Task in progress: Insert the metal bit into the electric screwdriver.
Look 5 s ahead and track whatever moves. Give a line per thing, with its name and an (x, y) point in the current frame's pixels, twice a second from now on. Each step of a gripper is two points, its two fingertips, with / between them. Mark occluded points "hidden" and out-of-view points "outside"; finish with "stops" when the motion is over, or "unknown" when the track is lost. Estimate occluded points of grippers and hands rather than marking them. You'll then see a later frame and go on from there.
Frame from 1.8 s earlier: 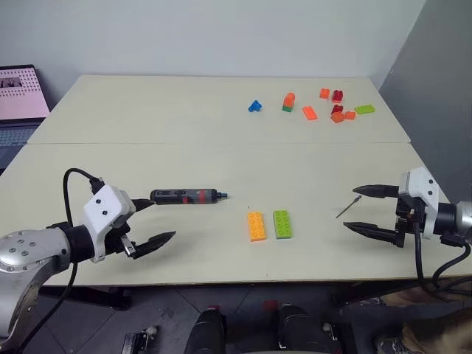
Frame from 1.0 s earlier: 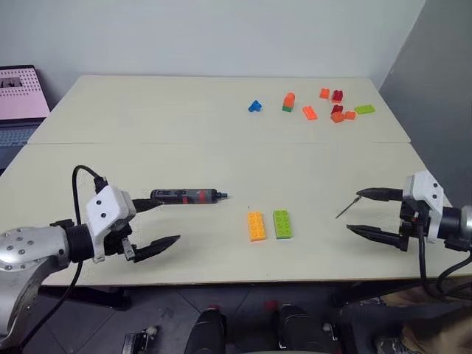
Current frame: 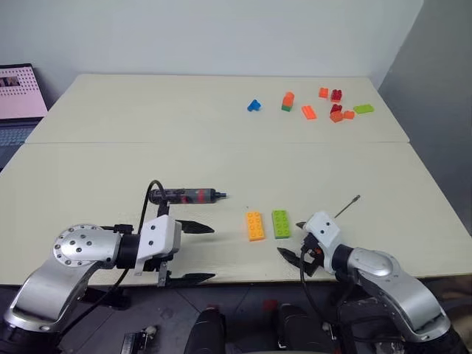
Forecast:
green and blue toy brick: (282, 224) (279, 218) (314, 203) (371, 186) (391, 186) stops
yellow-orange toy brick: (256, 226) (256, 226) (256, 226) (253, 226) (249, 225) (249, 225) (249, 225) (244, 222) (248, 213) (375, 186) (397, 195)
left gripper: (215, 231)/(216, 274) (221, 224)/(223, 266) (236, 208)/(241, 250) (257, 191)/(265, 234) (259, 194)/(266, 237) (220, 208)/(225, 248) (198, 217)/(202, 256) (201, 217)/(205, 256) (209, 212)/(213, 251) (247, 199)/(254, 240) (251, 197)/(257, 237)
right gripper: (296, 224)/(277, 248) (290, 218)/(274, 234) (324, 206)/(308, 216) (381, 192)/(365, 198) (403, 190)/(384, 194) (335, 201)/(319, 220) (273, 212)/(256, 238) (254, 216)/(239, 234) (261, 213)/(251, 225) (386, 192)/(372, 199) (406, 199)/(388, 205)

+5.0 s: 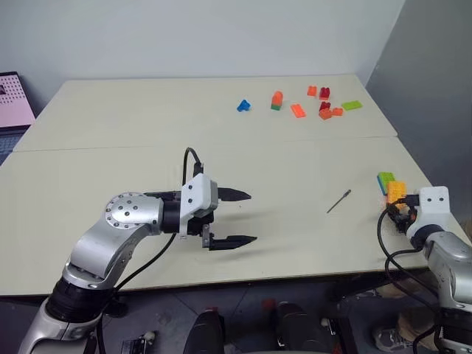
yellow-orange toy brick: (397, 195) hidden hidden hidden (404, 203) (404, 203) (404, 203) hidden hidden (398, 199) (398, 198)
dark grey electric screwdriver: (179, 198) (179, 198) (180, 197) (182, 197) (184, 197) (195, 194) (242, 182) (251, 182) (242, 185) (245, 184) (251, 186)
left gripper: (251, 197)/(257, 237) (217, 180)/(223, 215) (203, 176)/(208, 206) (203, 183)/(207, 207) (202, 189)/(205, 207) (211, 186)/(214, 202) (252, 162)/(262, 174) (254, 157)/(268, 167) (240, 162)/(256, 172) (241, 161)/(257, 171) (249, 163)/(265, 173)
right gripper: (406, 199)/(388, 205) (364, 195)/(345, 219) (336, 197)/(320, 229) (319, 202)/(306, 236) (302, 206)/(293, 243) (308, 206)/(298, 243) (309, 181)/(296, 218) (307, 167)/(294, 206) (313, 164)/(300, 201) (329, 165)/(323, 200) (333, 178)/(339, 208)

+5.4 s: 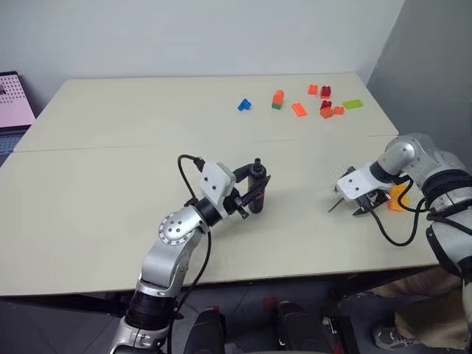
dark grey electric screwdriver: (257, 187) (253, 187) (252, 185) (254, 180) (257, 177) (262, 184) (266, 193) stops
metal screwdriver bit: (342, 202) (336, 198) (325, 168) (311, 130) (301, 107) (293, 114) (284, 128) (278, 140) (274, 142) (270, 144) (270, 144)
left gripper: (255, 164)/(271, 176) (251, 164)/(267, 174) (250, 163)/(266, 173) (252, 156)/(268, 166) (256, 153)/(272, 163) (262, 161)/(277, 172) (266, 169)/(281, 184) (267, 172)/(281, 188) stops
right gripper: (336, 189)/(353, 215) (335, 195)/(341, 202) (319, 165)/(320, 169) (307, 130)/(306, 134) (298, 110)/(296, 113) (290, 117)/(289, 121) (282, 131)/(281, 134) (275, 141)/(274, 145) (272, 143)/(271, 147) (268, 145)/(267, 150) (268, 145)/(268, 149)

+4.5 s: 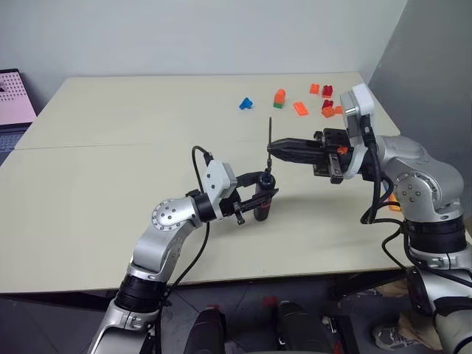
dark grey electric screwdriver: (264, 195) (264, 195) (264, 195) (264, 195) (264, 195) (264, 195) (264, 195) (264, 195) (254, 190) (236, 182) (228, 177)
metal screwdriver bit: (270, 144) (270, 144) (271, 144) (271, 144) (270, 146) (270, 149) (270, 152) (271, 154) (272, 164) (274, 179) (274, 187)
left gripper: (265, 173)/(279, 190) (265, 173)/(279, 190) (265, 173)/(279, 190) (265, 173)/(279, 190) (265, 174)/(279, 191) (265, 174)/(279, 191) (265, 174)/(279, 191) (265, 174)/(279, 191) (258, 174)/(267, 190) (246, 173)/(247, 189) (231, 164)/(230, 185)
right gripper: (268, 145)/(267, 150) (268, 145)/(268, 149) (269, 145)/(268, 149) (269, 145)/(268, 149) (269, 147)/(268, 151) (269, 149)/(268, 155) (272, 147)/(271, 158) (275, 146)/(274, 162) (293, 149)/(291, 175) (315, 158)/(311, 192) (324, 163)/(320, 199)

